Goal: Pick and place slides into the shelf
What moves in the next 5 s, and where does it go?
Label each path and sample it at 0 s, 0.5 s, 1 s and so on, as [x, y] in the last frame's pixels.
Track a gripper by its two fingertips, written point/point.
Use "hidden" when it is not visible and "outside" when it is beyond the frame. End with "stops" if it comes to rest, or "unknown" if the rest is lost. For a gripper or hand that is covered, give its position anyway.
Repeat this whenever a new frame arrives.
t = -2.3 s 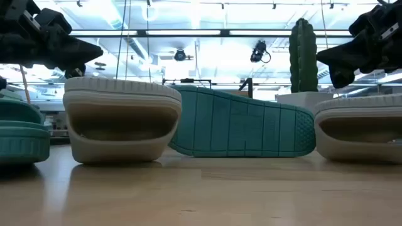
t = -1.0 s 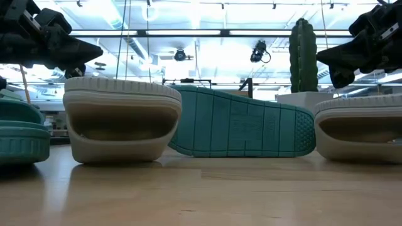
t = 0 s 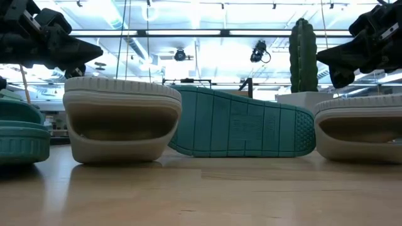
robot's left gripper: [102, 53]/[100, 51] [102, 53]/[100, 51] [101, 52]/[100, 50] [101, 52]/[100, 50] [106, 56]/[106, 54] [109, 59]/[109, 58] [109, 55]/[109, 53] [109, 59]/[109, 55] [110, 54]/[108, 39] [112, 42]/[109, 20] [128, 25]/[126, 4]
robot's right gripper: [318, 56]/[316, 58] [318, 56]/[316, 58] [318, 56]/[316, 58] [318, 56]/[316, 58] [318, 56]/[316, 58] [312, 58]/[311, 61] [313, 57]/[312, 61] [312, 50]/[311, 58] [320, 23]/[317, 43] [336, 26]/[330, 49] [350, 24]/[339, 53]

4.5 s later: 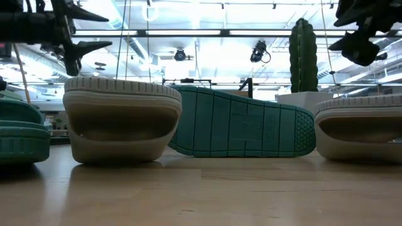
beige slide sandal: [372, 129] [372, 129] [372, 129] [372, 129] [372, 129] [372, 129] [372, 129] [372, 129] [372, 129] [362, 134] [354, 130]
robot's left gripper: [112, 42]/[109, 20] [128, 25]/[126, 4] [124, 18]/outside [101, 33]/[99, 10] [95, 42]/[92, 22] [102, 46]/[102, 29] [104, 49]/[105, 33] [105, 49]/[107, 34] [107, 49]/[109, 36] [104, 52]/[107, 39] [102, 53]/[105, 41]
robot's right gripper: [336, 26]/[330, 49] [350, 24]/[339, 53] [328, 37]/[314, 59] [318, 54]/[300, 71] [397, 45]/[352, 64] outside outside outside outside/[399, 86] outside/[358, 115] [393, 155]/[340, 127]

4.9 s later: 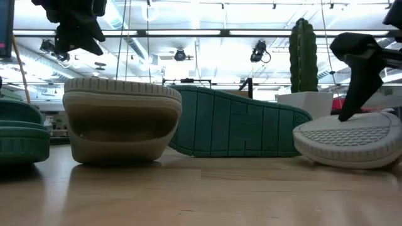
beige slide sandal: [354, 139] [355, 97] [356, 56] [343, 26] [306, 14] [266, 8] hidden hidden hidden hidden hidden
robot's left gripper: [102, 53]/[105, 41] [103, 53]/[105, 41] [104, 54]/[106, 42] [106, 54]/[108, 43] [107, 54]/[110, 44] [125, 38]/[128, 25] outside outside outside outside outside
robot's right gripper: [393, 154]/[337, 123] [394, 138]/[362, 127] [395, 0]/[368, 15] outside outside outside outside outside outside outside outside

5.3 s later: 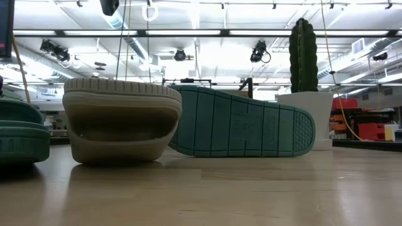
beige slide sandal: hidden hidden hidden hidden hidden hidden [149, 14] [145, 35] [141, 55] [138, 71] [137, 73]
robot's left gripper: outside outside outside outside outside outside [144, 31]/[146, 26] [125, 60]/[129, 55] [121, 67]/[125, 63] [126, 80]/[130, 76] [126, 79]/[131, 75]

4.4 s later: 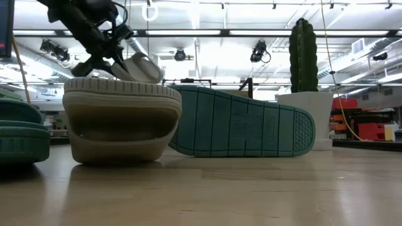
beige slide sandal: [138, 71] [137, 73] [137, 75] [136, 77] [135, 79] [134, 80] stops
robot's left gripper: [125, 79]/[130, 75] [126, 79]/[131, 75] [125, 81]/[132, 74] [125, 80]/[135, 71] [119, 76]/[127, 67] [115, 79]/[128, 66] [114, 77]/[129, 61] [126, 62]/[138, 42] [132, 53]/[142, 31] [133, 26]/[137, 18] [130, 59]/[130, 63]

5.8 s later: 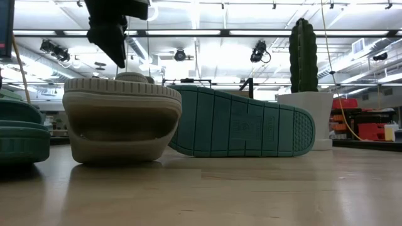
beige slide sandal: [134, 82] [134, 82] [134, 82] [134, 82] [134, 82] [132, 82] [129, 83] [125, 81] [122, 78] stops
black-framed shelf: [177, 114] [177, 114] [177, 114] [177, 114] [177, 114] [175, 114] [170, 114] stops
robot's left gripper: [125, 59]/[124, 67] [132, 65]/[133, 72] [126, 76]/[127, 86] [125, 81]/[126, 88] [125, 82]/[126, 87] [125, 83]/[126, 88] [121, 86]/[122, 90] [112, 78]/[112, 81] [111, 75]/[111, 78] [108, 76]/[107, 82] [105, 68]/[107, 79]

